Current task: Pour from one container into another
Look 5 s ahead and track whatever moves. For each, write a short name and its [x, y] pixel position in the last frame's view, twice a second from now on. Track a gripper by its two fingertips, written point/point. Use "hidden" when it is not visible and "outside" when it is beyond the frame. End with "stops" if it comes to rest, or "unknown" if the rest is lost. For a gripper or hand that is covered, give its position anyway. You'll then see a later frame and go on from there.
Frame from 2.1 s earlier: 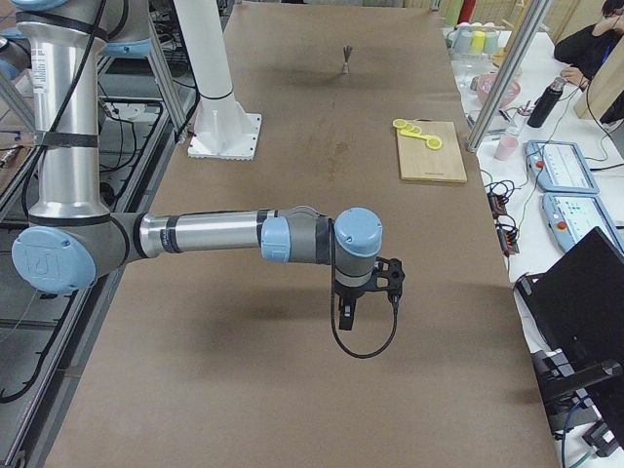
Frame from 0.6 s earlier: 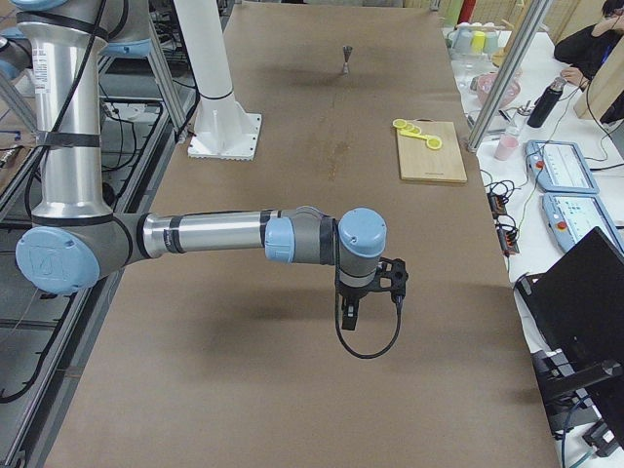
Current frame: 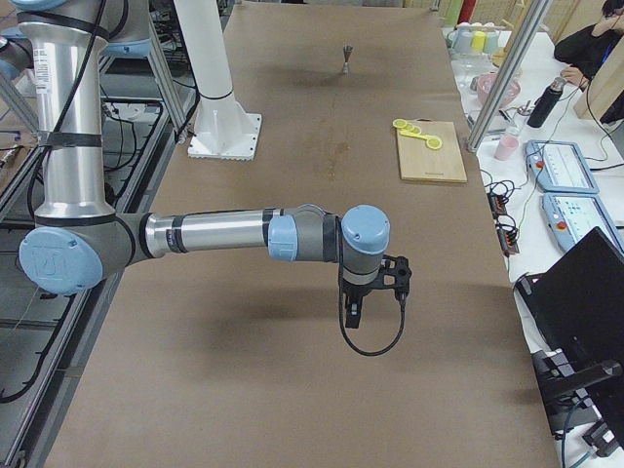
robot's left gripper: outside/[356, 2] outside/[356, 2] outside/[356, 2] outside/[356, 2] outside/[356, 2] outside/[356, 2] outside/[356, 2] outside/[356, 4] outside/[363, 7] outside outside
robot's right gripper: [353, 287]/[351, 322] [352, 288]/[350, 322] [351, 289]/[349, 323] [351, 288]/[350, 323] [352, 286]/[351, 321] [355, 286]/[355, 321] [370, 267]/[372, 301] [377, 249]/[385, 280] [370, 245]/[385, 272] [359, 260]/[381, 280] [352, 268]/[380, 279]

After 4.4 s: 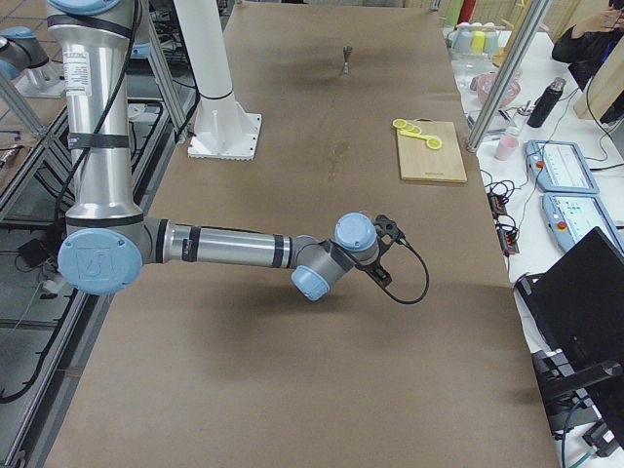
robot's left gripper: outside/[372, 1] outside outside [388, 6]/[387, 15] [360, 25]/[360, 35] [347, 28]/[347, 38] [342, 29]/[341, 40] [337, 36]/[335, 47] [331, 43]/[327, 54] [329, 45]/[325, 58] [328, 46]/[324, 59]
robot's right gripper: [361, 257]/[382, 279] [353, 267]/[379, 280] [352, 261]/[380, 270] [356, 245]/[383, 255] [350, 239]/[376, 247] [354, 237]/[381, 241] [365, 231]/[391, 234] [356, 230]/[382, 233] [353, 226]/[379, 228] [352, 224]/[377, 225] [348, 225]/[372, 226]

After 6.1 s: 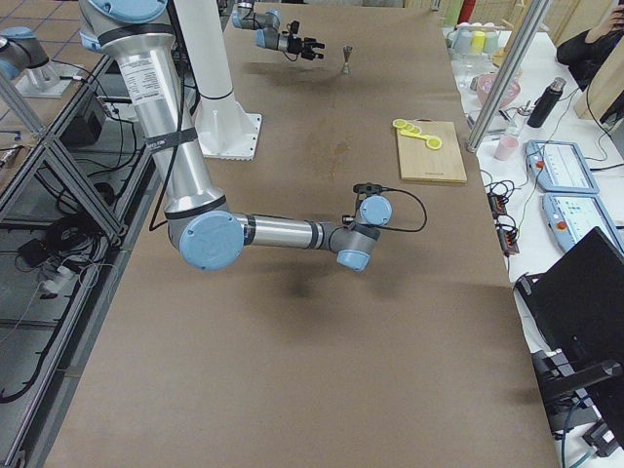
steel jigger: [346, 59] [346, 59] [346, 59] [346, 60] [347, 61] [348, 61] [349, 63] [349, 70] [349, 77] [349, 84] hidden
small clear glass cup: hidden hidden hidden hidden hidden hidden hidden hidden hidden [371, 134] [368, 120]
robot's left gripper: [332, 56]/[330, 65] [341, 62]/[342, 72] [349, 64]/[351, 74] [352, 64]/[355, 72] [354, 65]/[356, 71] [355, 69]/[356, 72] [357, 72]/[358, 74] [356, 83]/[356, 86] [355, 91]/[355, 95] [355, 94]/[355, 98] [357, 102]/[356, 106]
robot's right gripper: [355, 223]/[368, 224] [366, 223]/[379, 223] [380, 211]/[394, 210] [384, 196]/[399, 196] [384, 189]/[399, 190] [384, 179]/[399, 180] [380, 162]/[394, 164] [370, 143]/[385, 146] [366, 140]/[381, 141] [365, 135]/[379, 136] [359, 122]/[374, 122]

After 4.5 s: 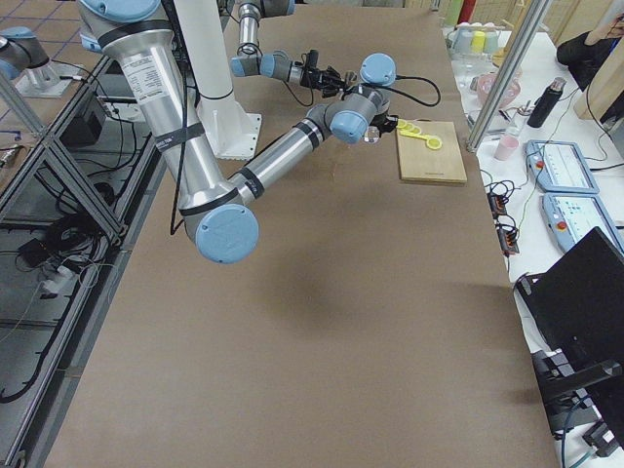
steel jigger: [349, 85] hidden hidden hidden hidden [363, 105] stops
small clear glass cup: [371, 134] [367, 118] [365, 110] [364, 106] [364, 104] [367, 102] [374, 101] [374, 101] [374, 102] [378, 100] [381, 98]
robot's left gripper: [355, 95]/[355, 99] [358, 103]/[356, 107] [362, 106]/[360, 111] [374, 110]/[373, 114] stops
robot's right gripper: [364, 135]/[379, 136] [359, 121]/[373, 121] [354, 109]/[368, 109] [355, 106]/[369, 106] [355, 104]/[369, 104] [361, 106]/[374, 107] [367, 105]/[380, 106] [368, 108]/[381, 108] [366, 107]/[379, 108] [371, 105]/[384, 105] [375, 105]/[388, 105]

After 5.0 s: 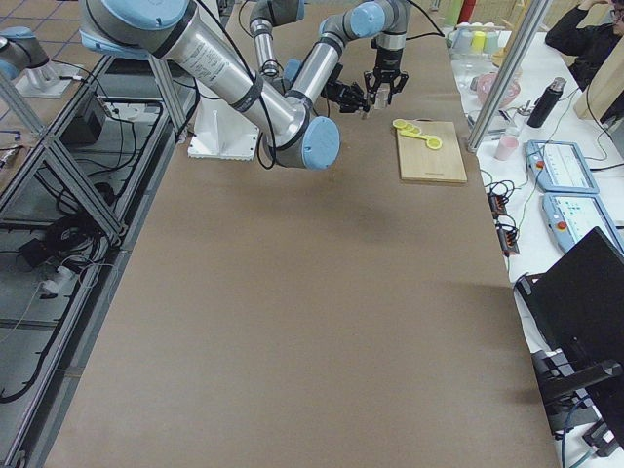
small clear glass cup: [381, 98] [384, 97] [381, 95] [379, 95] [378, 95] [377, 95] [377, 93] [379, 90] [377, 98] [374, 106] [372, 117]
robot's left gripper: [376, 114]/[374, 118] [376, 114]/[375, 118] [378, 114]/[376, 117] [379, 113]/[377, 117] [381, 114]/[379, 117] [383, 113]/[381, 116] [383, 112]/[381, 116] [383, 112]/[381, 116] [385, 110]/[383, 114] [391, 104]/[389, 108] [400, 94]/[397, 97]
robot's right gripper: [375, 105]/[388, 105] [377, 103]/[390, 103] [374, 101]/[387, 101] [372, 99]/[385, 100] [369, 101]/[381, 102] [369, 101]/[381, 102] [370, 98]/[383, 99] [373, 95]/[385, 96] [376, 97]/[389, 97] [369, 107]/[382, 106] [361, 125]/[376, 124]

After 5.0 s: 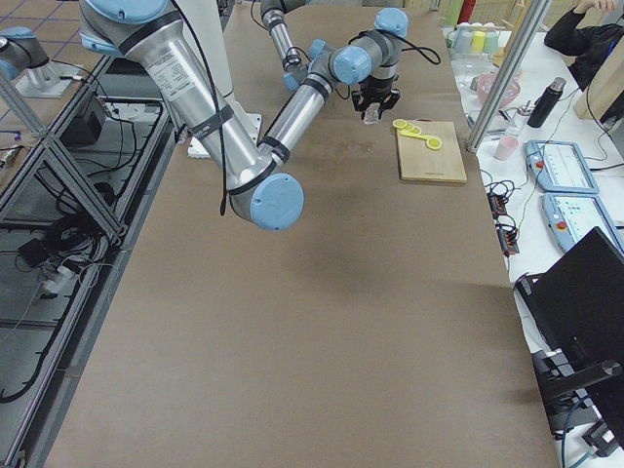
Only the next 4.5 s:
steel jigger: hidden [394, 71] [391, 65] [386, 54] [380, 47] [371, 46] [363, 45] [358, 48] [353, 52] [348, 55]
small clear glass cup: [371, 114] [372, 152] hidden hidden hidden hidden hidden hidden hidden hidden
robot's left gripper: [399, 94]/[397, 98] [403, 86]/[401, 89] [405, 77]/[402, 80] [397, 68]/[394, 70] [390, 55]/[389, 58] [382, 53]/[382, 55] [370, 57]/[370, 59] [363, 59]/[363, 62] [361, 63]/[361, 66] [359, 61]/[360, 68]
robot's right gripper: [362, 123]/[376, 123] [360, 151]/[374, 151] [371, 188]/[386, 187] [383, 211]/[397, 210] [383, 224]/[397, 223] [381, 235]/[395, 234] [380, 238]/[393, 238] [378, 238]/[392, 238] [376, 237]/[390, 237] [371, 236]/[396, 235]

